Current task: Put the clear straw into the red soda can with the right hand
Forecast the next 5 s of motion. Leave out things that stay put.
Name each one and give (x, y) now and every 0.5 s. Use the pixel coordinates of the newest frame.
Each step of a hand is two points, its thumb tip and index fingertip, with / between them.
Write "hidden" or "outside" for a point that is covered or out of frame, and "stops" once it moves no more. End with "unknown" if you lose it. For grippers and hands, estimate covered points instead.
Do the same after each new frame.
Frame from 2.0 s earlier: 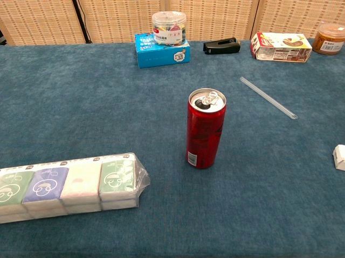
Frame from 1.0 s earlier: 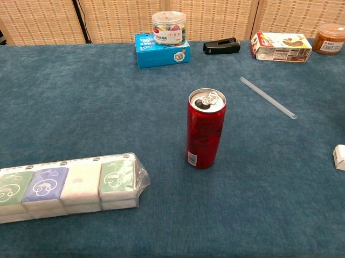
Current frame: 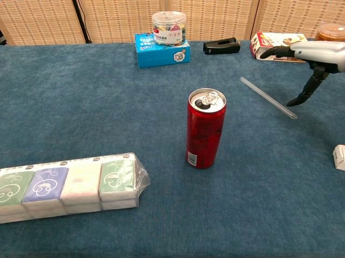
right robot hand: (287, 105)/(260, 58) (274, 111)/(247, 64) (281, 115)/(253, 71) (290, 114)/(264, 72) (303, 102)/(273, 62) (288, 93)/(264, 55) (261, 89)/(254, 69) (247, 94)/(244, 77) (244, 91)/(242, 80) (246, 92)/(244, 83) (247, 92)/(245, 86)

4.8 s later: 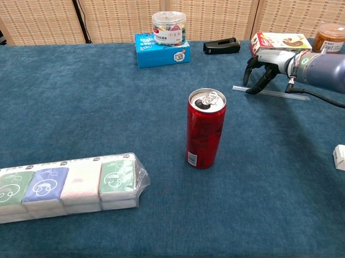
clear plastic straw: (271, 93) (271, 92) (271, 87) (270, 78) (268, 44) (289, 6) (274, 8) (256, 10) (222, 24) (206, 28) (201, 33)
right robot hand: (246, 92)/(245, 85) (247, 92)/(246, 87) (249, 90)/(247, 86) (247, 77)/(245, 74) (253, 33)/(249, 30) outside outside outside (222, 0)/(216, 0) (206, 0)/(199, 0) (198, 0)/(191, 0)

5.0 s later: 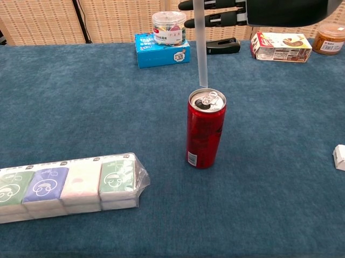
clear plastic straw: (201, 33) (193, 38) (190, 43) (190, 49) (190, 51) (193, 55) (194, 63) (196, 72) (199, 84) (204, 94) (207, 103)
right robot hand: (198, 0)/(191, 0) (190, 0)/(182, 0) (186, 0)/(178, 0) (185, 0)/(177, 0) (187, 0)/(177, 0) (187, 0)/(177, 0) (188, 13)/(177, 13) (192, 31)/(180, 30) (197, 49)/(186, 48) (202, 66)/(191, 67) (206, 82)/(196, 81)

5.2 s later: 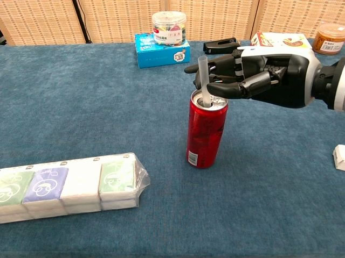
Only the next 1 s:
clear plastic straw: (207, 105) (202, 116) (202, 116)
right robot hand: (208, 88)/(197, 86) (208, 84)/(187, 80) (221, 38)/(189, 23)

